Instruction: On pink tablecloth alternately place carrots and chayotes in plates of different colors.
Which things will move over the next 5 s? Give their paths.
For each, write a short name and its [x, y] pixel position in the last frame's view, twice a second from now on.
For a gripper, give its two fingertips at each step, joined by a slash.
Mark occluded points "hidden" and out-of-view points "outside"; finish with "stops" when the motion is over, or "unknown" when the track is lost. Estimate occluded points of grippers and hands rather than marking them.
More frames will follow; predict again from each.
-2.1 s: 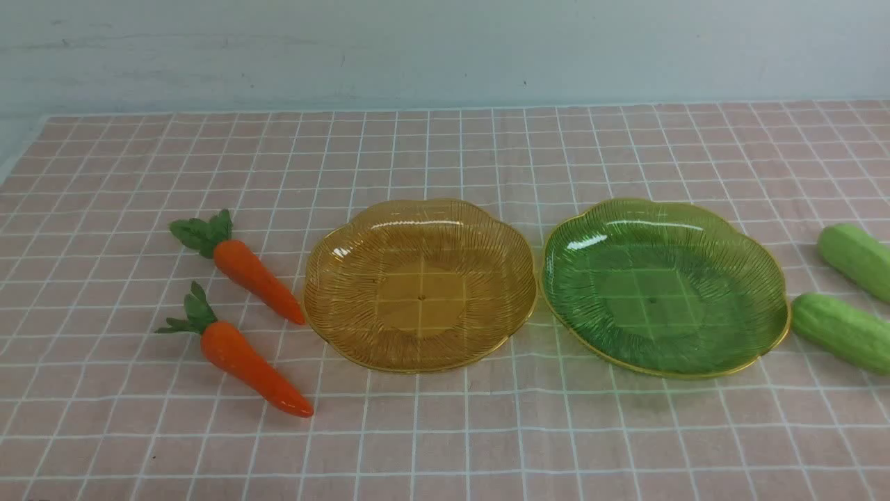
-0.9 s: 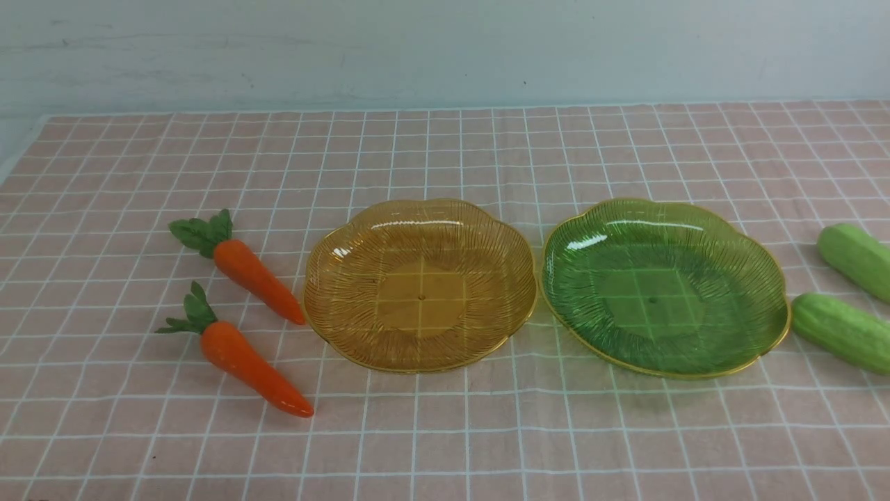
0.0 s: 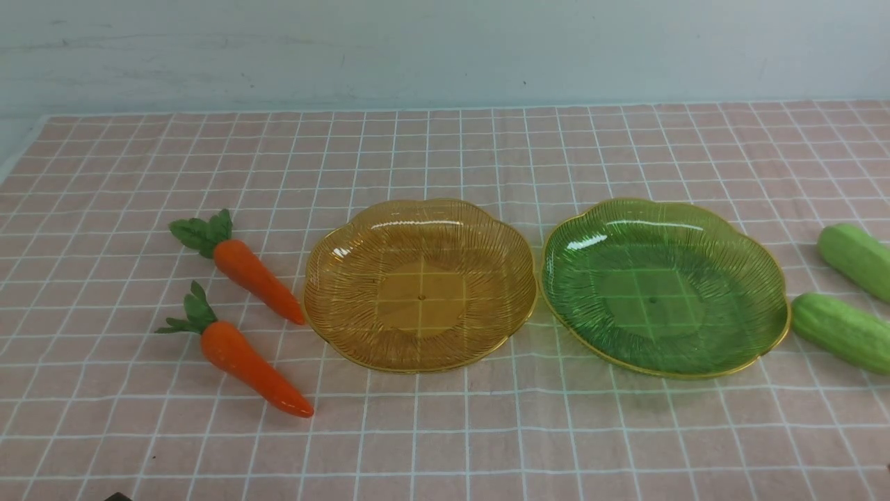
green chayote: [845, 333] [845, 333] [845, 333] [845, 333] [851, 330] [862, 328] [702, 267] [668, 276] [646, 281] [642, 282] [638, 283]
green chayote: [861, 260] [861, 260] [861, 260] [861, 260] [861, 260] [861, 260] [861, 260] [861, 260] [866, 258] [870, 247] [813, 223]
robot's left gripper: outside [141, 490]/[141, 490] outside outside outside outside outside outside stops
robot's right gripper: outside outside outside [849, 320]/outside [850, 347]/outside [865, 351]/outside [685, 272]/[727, 270] [667, 263]/[735, 256] [834, 279]/outside [862, 282]/outside [770, 188]/[812, 196]

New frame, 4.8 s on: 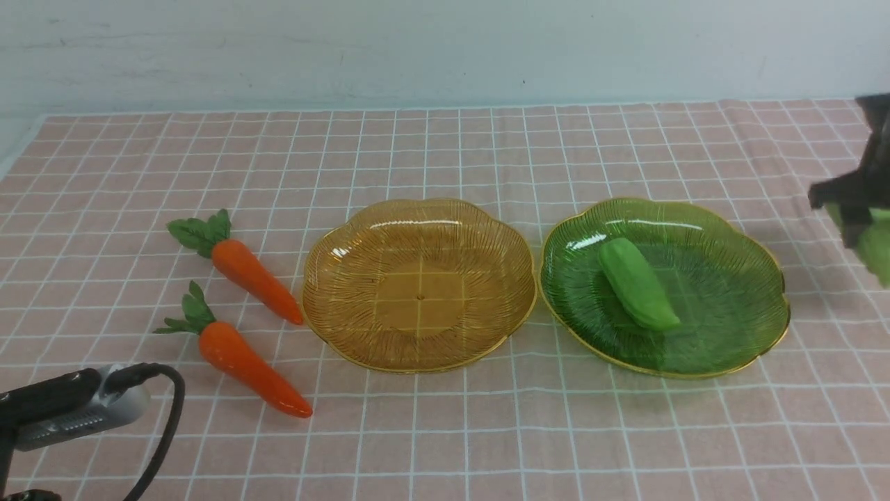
green chayote: [865, 237] [745, 217] [682, 251] [674, 271] stops
orange carrot with leaves: [238, 354] [238, 354] [238, 354] [240, 352] [249, 347] [258, 341] [258, 344] [254, 326] [293, 292] [388, 281] [389, 280]
robot's left gripper: outside outside [148, 451]/[192, 436] [201, 385]/[237, 365] [236, 385]/[267, 365] [257, 361]/[280, 334] [264, 376]/[286, 347] [263, 367]/[278, 353] [318, 279]/[336, 269] [337, 254]/[375, 228] [235, 271]/[266, 245]
robot's right gripper: [848, 250]/outside [714, 262]/[755, 265] [707, 233]/[775, 237] [759, 275]/[829, 279] [760, 284]/[829, 288] [760, 285]/[829, 288] [760, 285]/[829, 287] [760, 285]/[829, 287] [751, 284]/[818, 287] stops

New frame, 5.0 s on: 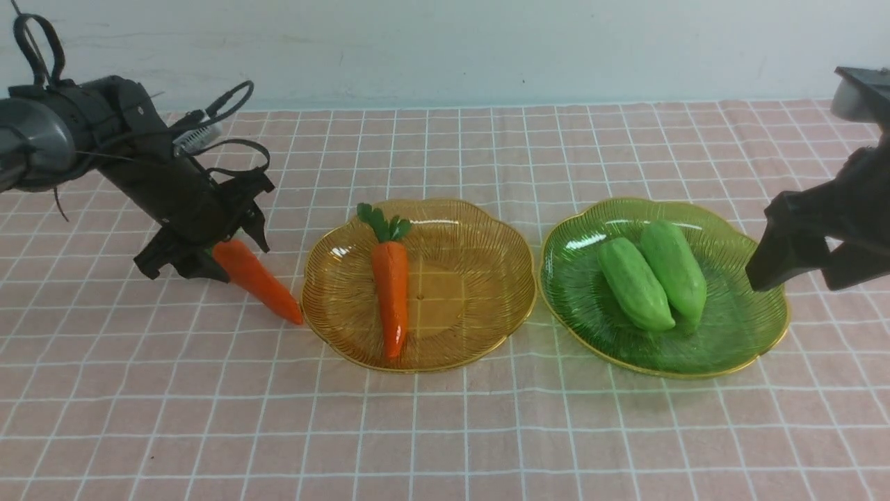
orange carrot with leaves: [239, 264] [241, 260] [377, 249] [434, 264] [437, 277] stops
robot's left gripper: [235, 271]/[266, 245] [250, 248]/[266, 239] [424, 256]/[450, 254] [426, 248]/[470, 244] [426, 239]/[471, 236] [435, 213]/[453, 213] [447, 129]/[447, 129] [264, 254]/[264, 254] [204, 449]/[204, 449] [106, 437]/[106, 437] [49, 425]/[49, 425]
robot's right gripper: [753, 286]/[818, 285] [753, 286]/[818, 285] [766, 280]/[803, 281] outside outside outside outside outside outside outside outside

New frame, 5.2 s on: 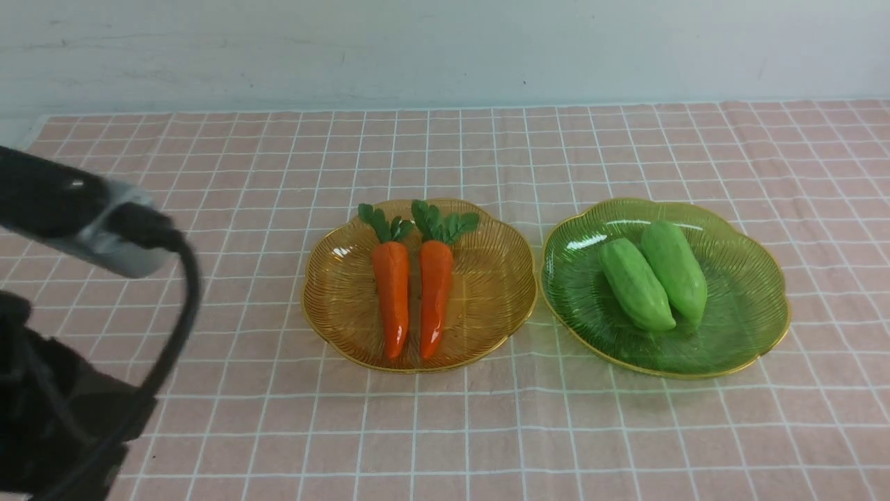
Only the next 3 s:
robot's left gripper: [60, 430]/[60, 430] [117, 469]/[118, 469] [56, 481]/[57, 481] outside stops

